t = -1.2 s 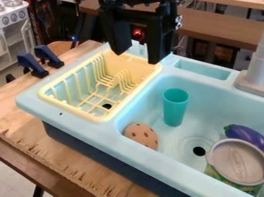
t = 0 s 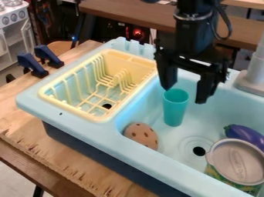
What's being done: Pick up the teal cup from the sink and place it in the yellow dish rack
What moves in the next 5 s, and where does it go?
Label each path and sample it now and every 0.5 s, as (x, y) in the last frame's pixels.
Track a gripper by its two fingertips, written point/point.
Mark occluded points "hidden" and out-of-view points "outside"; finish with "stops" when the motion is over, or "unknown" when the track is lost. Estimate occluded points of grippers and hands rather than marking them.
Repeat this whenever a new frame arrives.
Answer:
teal cup: (175, 107) (175, 107) (174, 107) (173, 107) (172, 108) (172, 83) (156, 40) (118, 17) (105, 26) (106, 43) (104, 53)
black robot gripper: (168, 89)/(200, 103) (170, 93)/(200, 106) (171, 99)/(200, 112) (173, 104)/(195, 116) (175, 107)/(186, 115) (176, 82)/(182, 88) (159, 39)/(166, 44) (121, 15)/(127, 20) (107, 23)/(113, 28) (110, 40)/(115, 45) (107, 52)/(112, 57)

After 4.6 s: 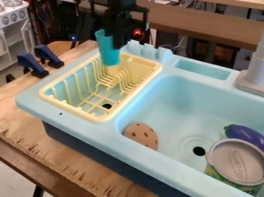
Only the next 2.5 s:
teal cup: (108, 46) (103, 55) (100, 62) (102, 66) (103, 67) (103, 68)
black robot gripper: (111, 44)/(117, 49) (106, 54)/(111, 58) (103, 61)/(108, 66) (102, 59)/(110, 64) (93, 35)/(110, 40) (83, 11)/(110, 17)

